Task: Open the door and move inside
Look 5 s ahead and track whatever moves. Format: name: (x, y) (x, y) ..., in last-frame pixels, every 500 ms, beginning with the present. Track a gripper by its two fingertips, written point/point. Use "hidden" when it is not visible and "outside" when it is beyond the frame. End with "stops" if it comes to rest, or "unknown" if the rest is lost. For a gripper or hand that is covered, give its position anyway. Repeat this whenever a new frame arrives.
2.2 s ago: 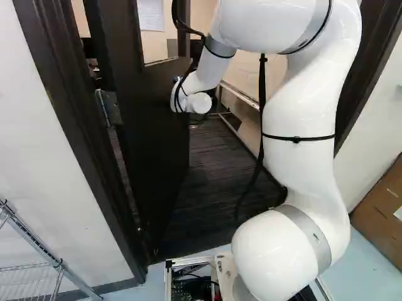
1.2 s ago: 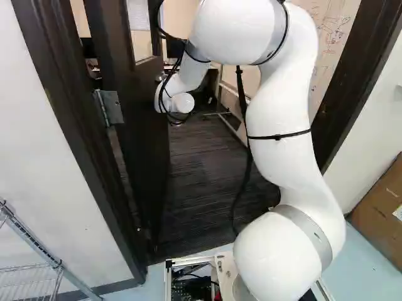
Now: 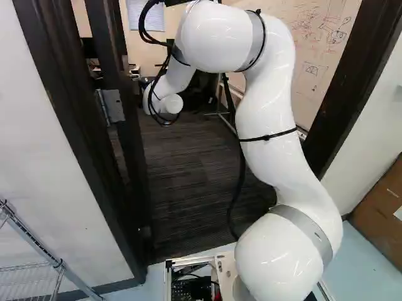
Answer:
robot's right gripper: (142, 104)/(164, 102) (146, 104)/(168, 102) (155, 103)/(176, 102) (164, 103)/(185, 102) (172, 103)/(193, 102) (180, 102)/(201, 102) (185, 102)/(206, 102) (187, 103)/(208, 103) (190, 106)/(212, 105) (195, 111)/(218, 110) (201, 120)/(226, 119)

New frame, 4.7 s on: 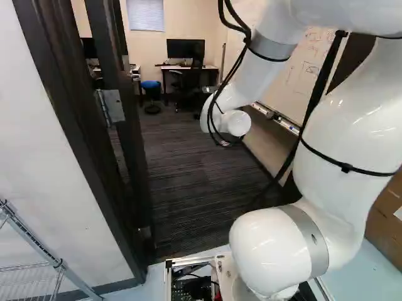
dark wooden door with window: (122, 112) (122, 112) (122, 112) (122, 112) (122, 112) (122, 112) (121, 113) (117, 118) (107, 125) (92, 134) (77, 144)
robot's right gripper: (198, 114)/(221, 114) (203, 123)/(228, 122) (206, 131)/(233, 130) (208, 136)/(235, 134) stops

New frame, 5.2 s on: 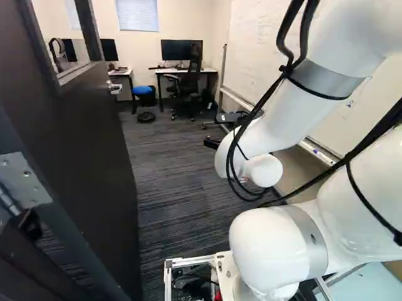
dark wooden door with window: (70, 149) (63, 158) (60, 164) (56, 170) (52, 177) (47, 189) (41, 214) (34, 240) (27, 269) (8, 295) hidden

